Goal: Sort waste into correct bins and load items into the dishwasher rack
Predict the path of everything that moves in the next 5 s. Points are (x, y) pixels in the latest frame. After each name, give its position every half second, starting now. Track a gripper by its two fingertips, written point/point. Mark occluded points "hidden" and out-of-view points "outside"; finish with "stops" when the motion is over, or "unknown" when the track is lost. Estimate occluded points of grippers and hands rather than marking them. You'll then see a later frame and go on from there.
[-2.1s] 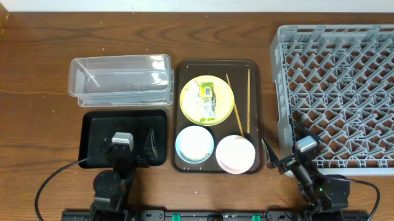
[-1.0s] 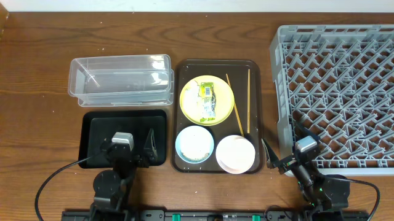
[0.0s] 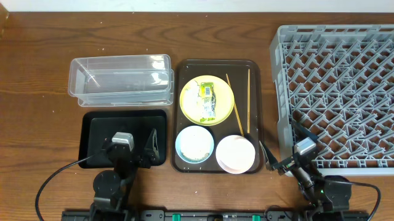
white cup: (236, 154) (236, 154) (236, 154) (236, 154) (236, 154) (236, 154) (236, 154) (231, 147) (218, 129) (226, 124) (236, 129)
robot's left gripper: (126, 128)/(154, 130) (138, 128)/(164, 134) (131, 127)/(161, 130) (160, 133)/(185, 134) (204, 143)/(225, 150) (215, 143)/(231, 149) (221, 146)/(235, 151) (222, 147)/(223, 147) (193, 120)/(193, 120) (210, 114)/(210, 115) (215, 119)/(215, 119)
robot's right gripper: (260, 140)/(290, 123) (257, 145)/(284, 126) (269, 142)/(299, 126) (260, 119)/(286, 110) (271, 109)/(300, 112) (272, 112)/(301, 116) (272, 114)/(300, 118) (272, 116)/(300, 120) (260, 116)/(280, 108) (250, 136)/(256, 112) (241, 151)/(240, 119)

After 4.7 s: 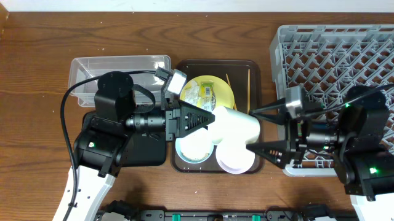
white cup: (235, 127) (237, 130) (251, 120) (277, 113) (336, 121) (326, 133) stops
robot's left gripper: (214, 117)/(214, 117) (216, 117)/(216, 117) (215, 116)/(216, 121) (209, 121)/(214, 125) (173, 131)/(187, 129) (169, 132)/(183, 131) (164, 137)/(180, 137) (194, 134)/(209, 138) (200, 133)/(212, 135) (202, 137)/(213, 139) (208, 133)/(219, 135)
robot's right gripper: (246, 148)/(248, 116) (238, 151)/(238, 121) (238, 147)/(238, 124) (271, 126)/(283, 121) (328, 133)/(347, 144) (316, 132)/(340, 146) (296, 97)/(322, 109) (265, 108)/(290, 105) (263, 113)/(288, 111) stops

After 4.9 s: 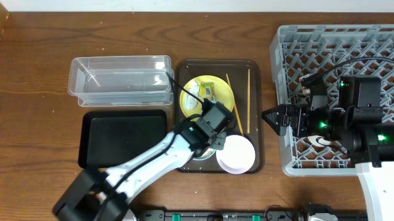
blue bowl: (198, 142) (193, 139) (188, 137) (168, 131) (159, 128) (153, 126) (147, 129) (151, 140) (158, 148) (177, 145) (194, 142)
leftover rice: (198, 144) hidden hidden (161, 130) (153, 138) (143, 143) (137, 139) (136, 137) stops
robot's left gripper: (209, 132)/(219, 134) (204, 139)/(210, 140) (205, 139)/(206, 139) (184, 128)/(185, 128) (157, 114)/(158, 113) (140, 113)/(140, 112) (138, 118)/(138, 118) (141, 125)/(141, 125) (161, 146)/(161, 145) (194, 145)/(196, 145) (193, 147)/(207, 149)

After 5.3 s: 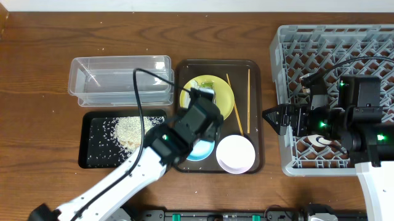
green snack wrapper: (207, 101) (207, 101) hidden hidden (148, 82) (147, 85) (147, 85) (147, 88) (147, 91) stops
crumpled white tissue: (191, 96) (191, 96) hidden hidden (191, 96) hidden hidden hidden hidden (127, 83) (127, 83)
robot's left gripper: (194, 113)/(216, 117) (202, 101)/(221, 105) (210, 111)/(211, 111) (155, 71)/(165, 70) (163, 78)/(182, 76) (182, 100)/(199, 105) (189, 103)/(190, 103) (141, 68)/(148, 67) (125, 77)/(152, 75) (98, 92)/(136, 91) (90, 98)/(130, 96)
robot's right gripper: (263, 114)/(289, 112) (263, 115)/(289, 113) (262, 118)/(287, 117) (262, 117)/(287, 116) (262, 117)/(287, 115) (262, 116)/(287, 115) (262, 116)/(287, 115) (262, 116)/(287, 115) (262, 109)/(288, 107) (263, 104)/(289, 101) (263, 104)/(289, 101)

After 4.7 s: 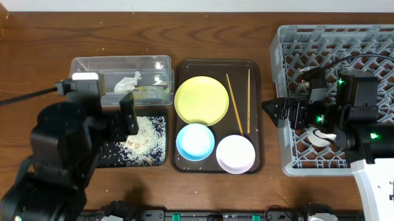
pink bowl: (235, 154) (235, 154) (235, 154) (235, 154) (235, 154) (235, 154) (235, 154) (236, 154) (236, 155) (286, 117) (336, 80)
robot's left gripper: (91, 98)/(130, 96) (86, 107)/(126, 105) (86, 122)/(122, 118) (112, 124)/(143, 124) (121, 126)/(150, 127) stops
robot's right gripper: (263, 104)/(289, 101) (263, 104)/(289, 101) (263, 105)/(289, 102) (263, 105)/(289, 102) (263, 105)/(289, 102) (263, 105)/(289, 102) (248, 122)/(270, 120) (245, 150)/(262, 149) (253, 156)/(253, 156) (280, 122)/(280, 122) (372, 90)/(372, 90)

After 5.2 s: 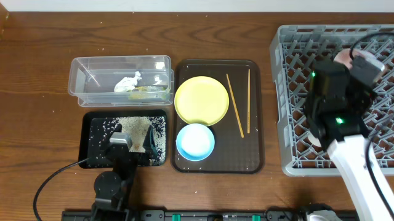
blue bowl: (195, 142) (195, 142) (195, 142) (195, 142) (193, 142) (207, 133) (300, 73) (385, 60) hidden (381, 78) (368, 71)
pink bowl: (356, 65) (370, 79) (336, 87) (331, 90) (331, 90) (331, 90) (331, 90) (331, 90) (331, 90) (331, 90) hidden
robot's right gripper: (375, 81)/(375, 81) (381, 84)/(381, 84) (323, 82)/(340, 80) (241, 84)/(251, 80) (204, 145)/(214, 143) (223, 135)/(223, 135) (348, 81)/(348, 81) outside outside (390, 82)/(391, 82) (381, 75)/(381, 75)

